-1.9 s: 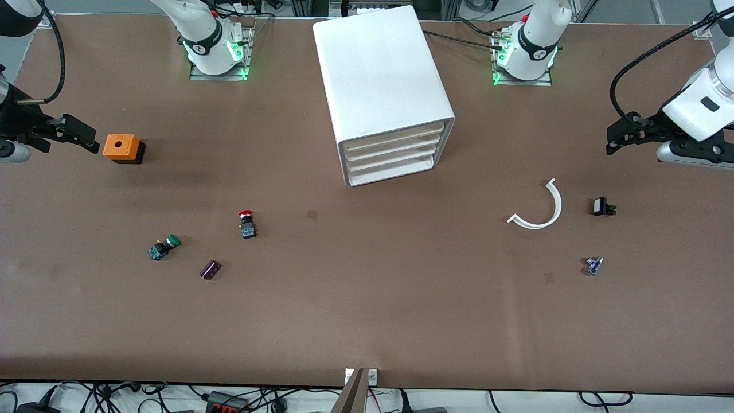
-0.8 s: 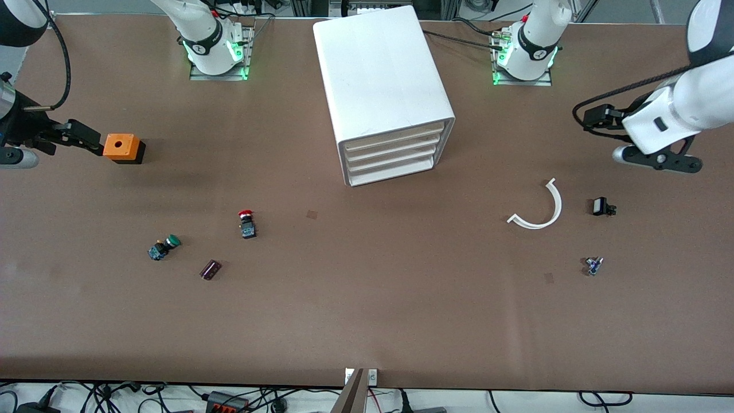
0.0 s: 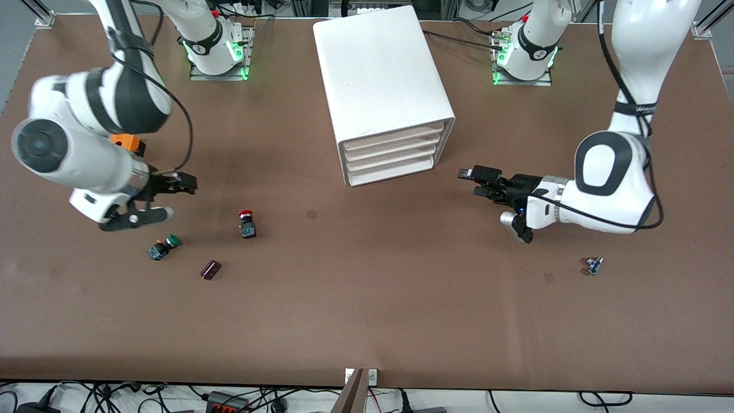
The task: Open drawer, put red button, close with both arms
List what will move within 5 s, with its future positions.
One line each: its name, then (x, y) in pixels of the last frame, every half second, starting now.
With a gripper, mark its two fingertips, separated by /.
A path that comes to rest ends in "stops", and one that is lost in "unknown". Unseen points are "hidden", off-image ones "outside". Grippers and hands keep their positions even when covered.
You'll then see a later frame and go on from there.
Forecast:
red push button: (248, 224) (248, 224) hidden hidden hidden (260, 227) (292, 236) (315, 242) hidden hidden hidden
white drawer: (385, 108) (385, 108) (385, 108) (385, 108) (388, 119) (393, 142) (396, 153) (398, 162) stops
robot's left gripper: (459, 174)/(473, 190) (431, 169)/(435, 185) (420, 149)/(422, 161) (410, 142)/(412, 151) (409, 146)/(410, 149) (424, 185)/(424, 188) (435, 197)/(437, 209) (465, 188)/(479, 203) (502, 183)/(532, 190) (542, 201)/(580, 207) (536, 211)/(574, 213)
robot's right gripper: (153, 197)/(190, 191) (207, 219)/(240, 210) (234, 224)/(264, 215) (232, 224)/(261, 216) (237, 225)/(260, 219) (238, 231)/(251, 228) (240, 264)/(256, 259) (334, 230)/(350, 223) (389, 193)/(403, 185) (389, 183)/(402, 176) (389, 181)/(402, 174)

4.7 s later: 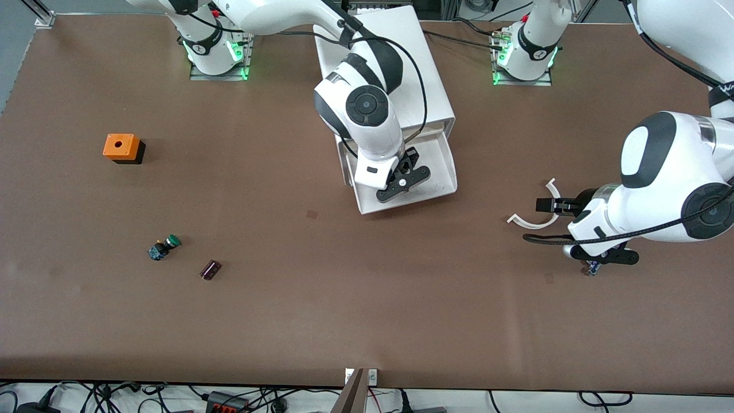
red push button: hidden hidden hidden (399, 177) (399, 176) (397, 170) (393, 155) hidden hidden hidden hidden
white drawer: (398, 162) (398, 162) (398, 162) (398, 162) (398, 161) (396, 155) (392, 138) (388, 120) (386, 111) stops
robot's left gripper: (540, 206)/(578, 209) (535, 211)/(573, 212) (534, 214)/(571, 214) (479, 229)/(513, 224) (418, 228)/(449, 224) (403, 202)/(434, 198) (397, 185)/(428, 181) (389, 166)/(420, 162) (391, 158)/(421, 154) (391, 169)/(422, 164) (476, 206)/(513, 198)
robot's right gripper: (388, 183)/(401, 176) (388, 181)/(404, 172) (366, 201)/(402, 188) (234, 241)/(273, 234) (143, 231)/(184, 229) (92, 213)/(133, 217) (52, 183)/(94, 187) (34, 168)/(79, 171) (51, 157)/(95, 159) (53, 148)/(96, 149) (52, 147)/(96, 150)

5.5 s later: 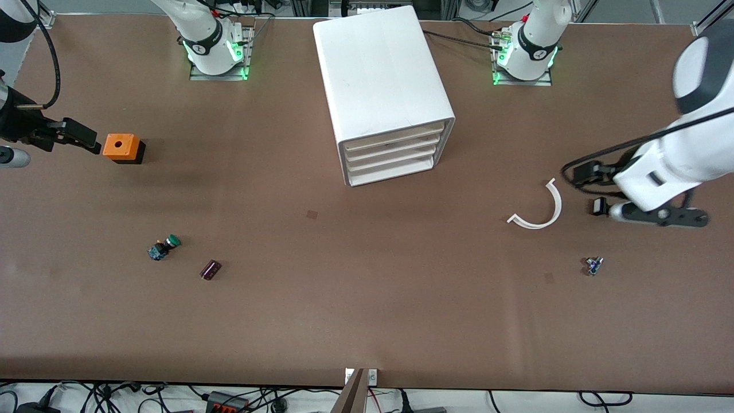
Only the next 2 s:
robot's left gripper: (577, 183)/(623, 187) (602, 171)/(650, 176) (599, 157)/(646, 162) (601, 156)/(648, 161) (596, 155)/(642, 160)

